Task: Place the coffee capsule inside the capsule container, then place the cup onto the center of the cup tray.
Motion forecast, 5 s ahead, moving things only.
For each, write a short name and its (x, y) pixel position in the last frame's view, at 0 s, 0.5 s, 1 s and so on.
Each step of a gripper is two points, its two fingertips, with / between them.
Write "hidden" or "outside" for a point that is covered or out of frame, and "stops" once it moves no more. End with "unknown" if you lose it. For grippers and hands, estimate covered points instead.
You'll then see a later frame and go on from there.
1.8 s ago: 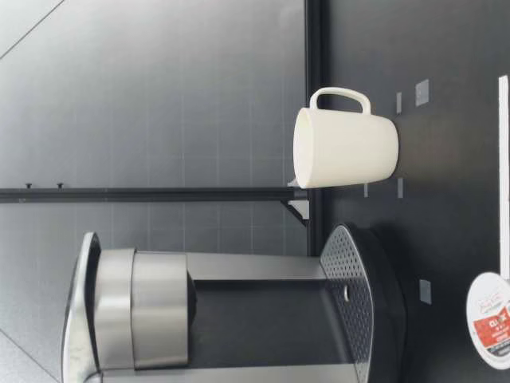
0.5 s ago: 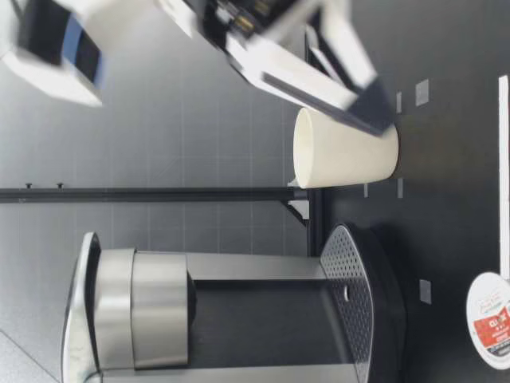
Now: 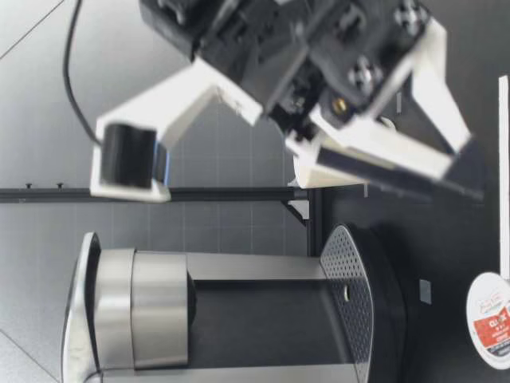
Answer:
white coffee capsule: (496, 321) (496, 321) (496, 321) (496, 321) (496, 321) (485, 312) (434, 267) (312, 147) (302, 78) (292, 10) (310, 11)
robot's left gripper: outside outside outside outside outside outside outside (31, 277)/(29, 277) (112, 256)/(116, 255) (113, 261)/(120, 260) (123, 263)/(130, 263)
robot's right gripper: (476, 185)/(405, 191) (493, 255)/(415, 242) outside/(430, 273) outside/(437, 295) outside/(446, 311) outside/(459, 316) (386, 280)/(356, 264) (247, 120)/(257, 127) (291, 30)/(291, 51) outside/(251, 4) outside/(269, 6)

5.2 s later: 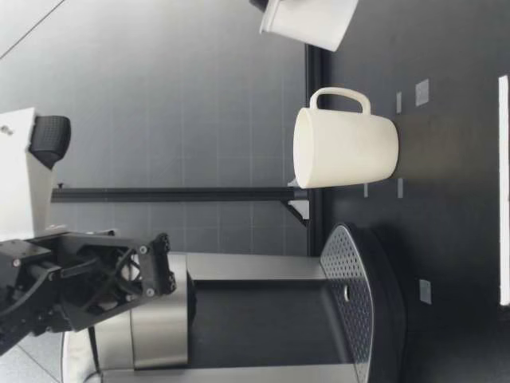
white coffee capsule: (311, 11) (311, 14) (306, 18) (298, 22) (288, 33) (273, 42) (228, 65) (66, 123) (3, 199) (50, 248) (71, 261)
silver coffee machine lid with handle: (97, 310) (91, 310) (70, 314) (68, 314) (56, 317) (44, 320) stops
robot's left gripper: (112, 262)/(118, 261) (81, 270)/(88, 269) (26, 287)/(32, 286) outside outside outside/(3, 372) outside/(19, 381) outside outside stops
robot's right gripper: outside/(269, 6) outside/(268, 8) outside/(264, 12) outside/(258, 16) outside/(249, 26) (219, 10)/(235, 36) (164, 35)/(189, 60) outside outside (30, 251)/(33, 227) (46, 258)/(47, 233)

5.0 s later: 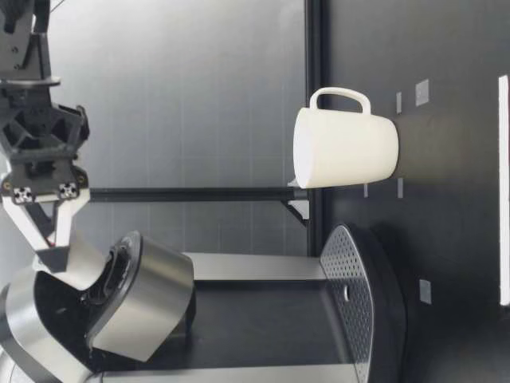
white coffee capsule: (71, 261) (80, 265) (97, 271) (105, 274) (108, 276) (108, 276) hidden hidden hidden hidden hidden
silver coffee machine lid with handle: (41, 321) (41, 321) (41, 321) (41, 321) (41, 321) (41, 321) (59, 316) (76, 313) (89, 310) (93, 310) (97, 310)
robot's left gripper: outside outside outside outside outside outside outside (14, 353)/(12, 351) (48, 330)/(46, 327) (16, 317)/(15, 315) outside
robot's right gripper: (46, 258)/(47, 233) (58, 262)/(57, 237) (77, 280)/(72, 243) (69, 275)/(66, 237) outside outside outside outside outside outside (44, 79)/(52, 71)

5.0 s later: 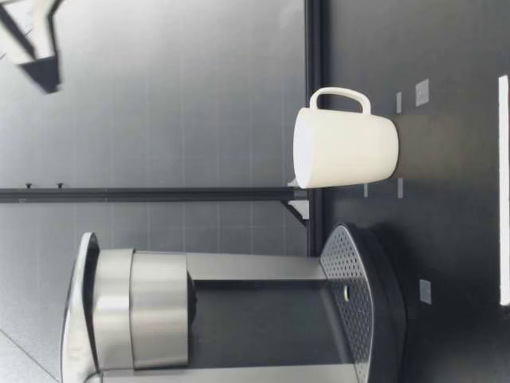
cream mug: (345, 144) (345, 144) (345, 144) (345, 144) (345, 144) (345, 144) (345, 144) (326, 154) (293, 195) (279, 240) (293, 249)
robot's right gripper: (44, 79)/(52, 71) (192, 86)/(178, 87) (270, 89)/(260, 98) (297, 95)/(285, 103) (307, 97)/(294, 104) (324, 95)/(311, 102) (318, 103)/(311, 107) (301, 109)/(298, 111) (258, 142)/(257, 143) (249, 197)/(248, 197) (267, 215)/(265, 214)

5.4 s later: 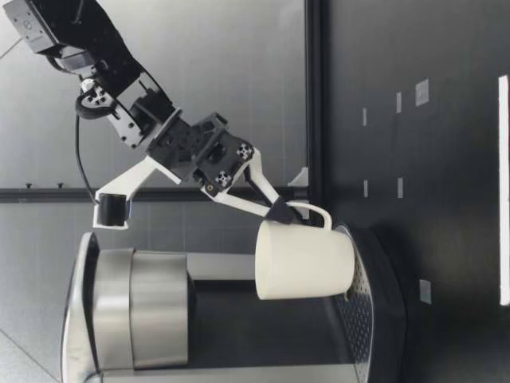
cream mug: (304, 256) (304, 268) (305, 278) stops
robot's left gripper: outside outside outside outside outside outside (20, 337)/(21, 334) (43, 323)/(44, 320) (64, 321)/(66, 318) (78, 320)/(79, 317) (47, 307)/(48, 304)
robot's right gripper: (276, 218)/(274, 217) (277, 229)/(274, 228) (278, 237)/(276, 236) (280, 243)/(270, 235) (275, 219)/(264, 214) (241, 170)/(234, 168) (199, 127)/(196, 127) (191, 120)/(187, 119) (194, 121)/(190, 120) (200, 122)/(196, 121) (206, 123)/(201, 121)

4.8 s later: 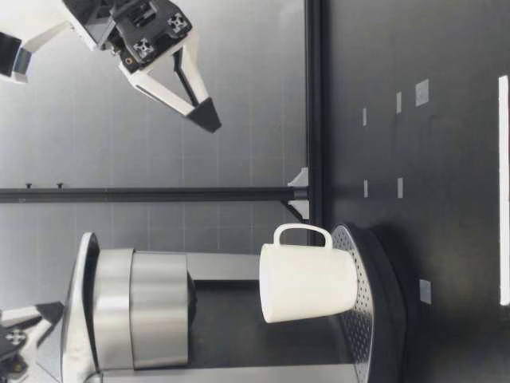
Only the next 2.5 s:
robot's left gripper: (65, 317)/(66, 314) (48, 301)/(49, 298) (61, 295)/(62, 292) (72, 298)/(74, 296) (79, 298)/(81, 296) (56, 276)/(57, 274)
robot's right gripper: (203, 122)/(198, 120) (206, 124)/(201, 122) (208, 126)/(203, 124) (210, 126)/(205, 124) (214, 124)/(209, 122) (225, 119)/(220, 118)

